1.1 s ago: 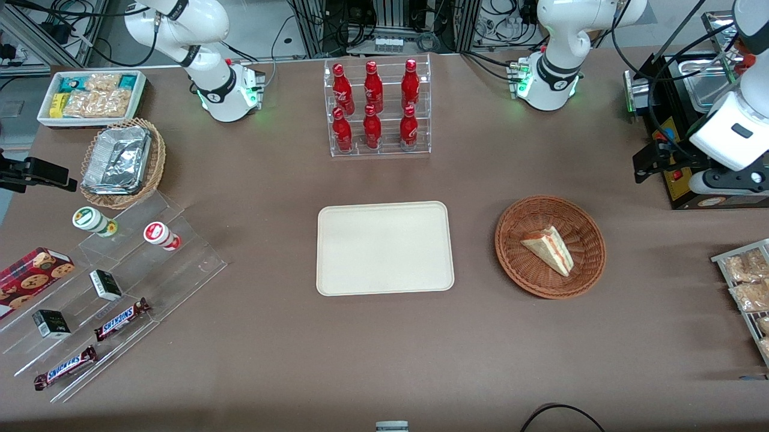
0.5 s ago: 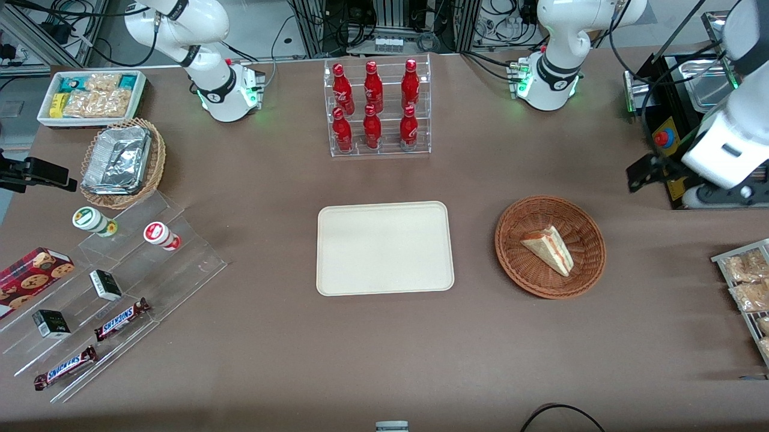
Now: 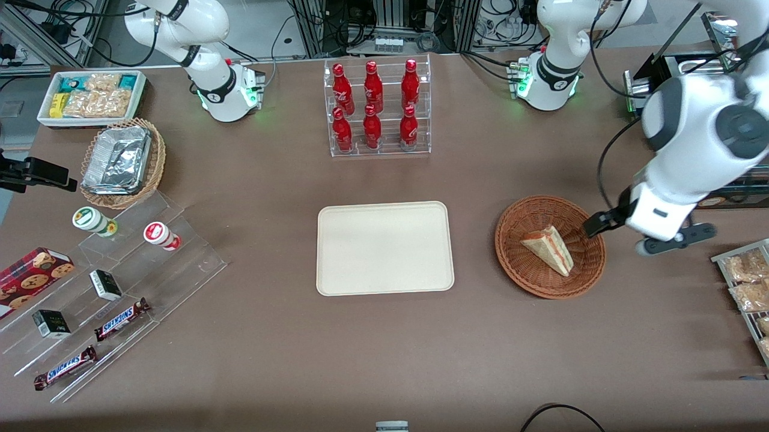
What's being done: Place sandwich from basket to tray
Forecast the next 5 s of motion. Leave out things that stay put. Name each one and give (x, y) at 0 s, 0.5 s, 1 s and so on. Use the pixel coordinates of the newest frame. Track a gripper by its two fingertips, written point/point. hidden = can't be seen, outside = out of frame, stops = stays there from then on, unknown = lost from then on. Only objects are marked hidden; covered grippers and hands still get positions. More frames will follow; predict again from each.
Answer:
triangular sandwich: (549, 250) (550, 251) (551, 253) (549, 256) (560, 244) (499, 239) (442, 241) (387, 243) (379, 243) stops
gripper: (590, 233)/(628, 223) (548, 244)/(574, 226) (536, 249)/(560, 230) (535, 251)/(549, 240) (553, 236)/(561, 230) (495, 222)/(502, 219) (390, 232)/(397, 232) (376, 230)/(382, 231) (377, 230)/(385, 230) (364, 229)/(396, 229) (418, 232)/(458, 220)

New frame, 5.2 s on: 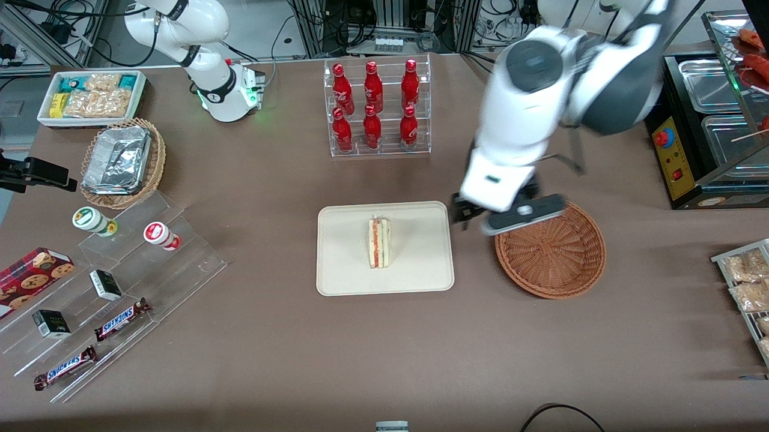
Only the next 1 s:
gripper: (464, 226)/(507, 214) (564, 189)/(612, 182) (612, 177)/(661, 179)

